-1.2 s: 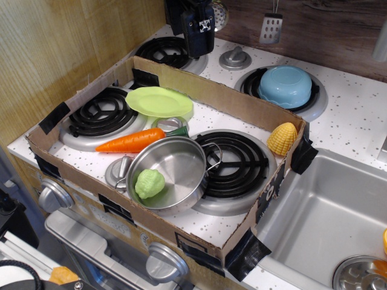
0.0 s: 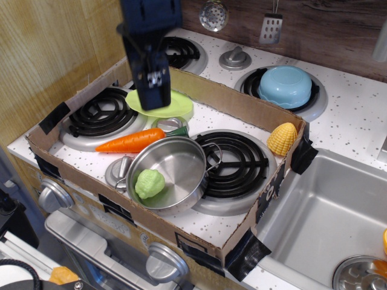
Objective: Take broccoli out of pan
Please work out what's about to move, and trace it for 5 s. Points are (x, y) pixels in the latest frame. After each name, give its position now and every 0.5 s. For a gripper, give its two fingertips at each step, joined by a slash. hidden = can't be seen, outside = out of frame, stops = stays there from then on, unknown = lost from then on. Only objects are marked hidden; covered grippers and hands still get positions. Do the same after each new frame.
green toy broccoli: (149, 184) (149, 184) (149, 184) (149, 184) (149, 185) (141, 180) (119, 142) (98, 106) (100, 104) (108, 108) (108, 108)
black robot gripper: (156, 109)/(141, 81) (172, 159)/(158, 125) (163, 181)/(153, 146) (156, 197)/(150, 162) (151, 204)/(150, 172) (139, 196)/(143, 170) (114, 157)/(123, 133) (92, 120)/(105, 97) (87, 119)/(105, 93) (81, 127)/(107, 94) (80, 114)/(104, 80)

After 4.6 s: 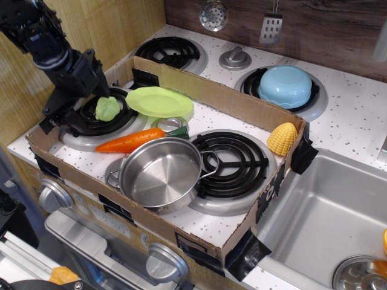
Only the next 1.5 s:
black robot gripper: (80, 130)/(105, 96) (80, 110)/(104, 76) (90, 103)/(110, 69) (98, 101)/(117, 68)

